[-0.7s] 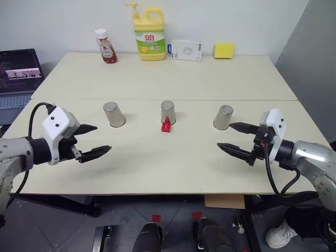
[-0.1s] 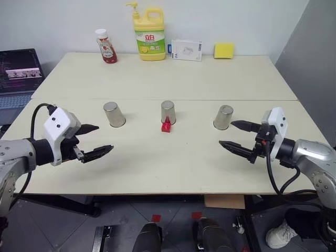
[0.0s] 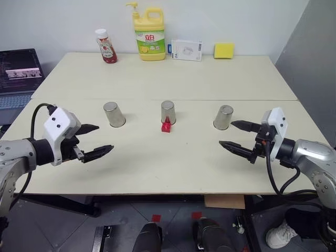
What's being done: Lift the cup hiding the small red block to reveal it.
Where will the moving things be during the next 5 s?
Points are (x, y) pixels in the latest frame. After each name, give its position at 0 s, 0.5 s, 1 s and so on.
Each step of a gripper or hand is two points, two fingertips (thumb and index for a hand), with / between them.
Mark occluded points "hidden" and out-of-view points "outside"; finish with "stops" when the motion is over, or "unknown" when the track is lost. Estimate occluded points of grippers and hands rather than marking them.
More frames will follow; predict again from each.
metal cup: (168, 112) (168, 112) (168, 112) (165, 109) (144, 111) (122, 112) (113, 113) (113, 113) (105, 105) (97, 97) (89, 110)
metal cup: (114, 114) (114, 114) (114, 114) (114, 114) (136, 115) (158, 115) (166, 115) stops
small red block: (166, 128) (166, 128) (166, 128) (166, 128) hidden hidden hidden hidden hidden (120, 118) (120, 118)
left gripper: (100, 127)/(114, 146) (101, 126)/(116, 144) (103, 124)/(117, 143) (104, 123)/(119, 142) (99, 119)/(115, 135) (94, 115)/(112, 129) (95, 109)/(114, 119) (108, 107)/(124, 112) (100, 99)/(116, 103) (92, 92)/(107, 95) (84, 106)/(99, 106)
right gripper: (230, 123)/(218, 142) (232, 123)/(220, 142) (233, 124)/(222, 143) (235, 124)/(223, 143) (225, 122)/(215, 142) (216, 121)/(207, 142) (206, 120)/(197, 143) (201, 121)/(193, 144) (201, 120)/(193, 143) (202, 119)/(193, 142) (201, 117)/(193, 140)
hand on the left: outside outside outside (169, 113)/(162, 99) (173, 102)/(164, 90) (177, 91)/(165, 81) (233, 85)/(226, 80) outside outside outside outside
hand on the right: outside outside outside outside outside (212, 48)/(201, 58) (306, 54)/(294, 65) outside outside outside outside

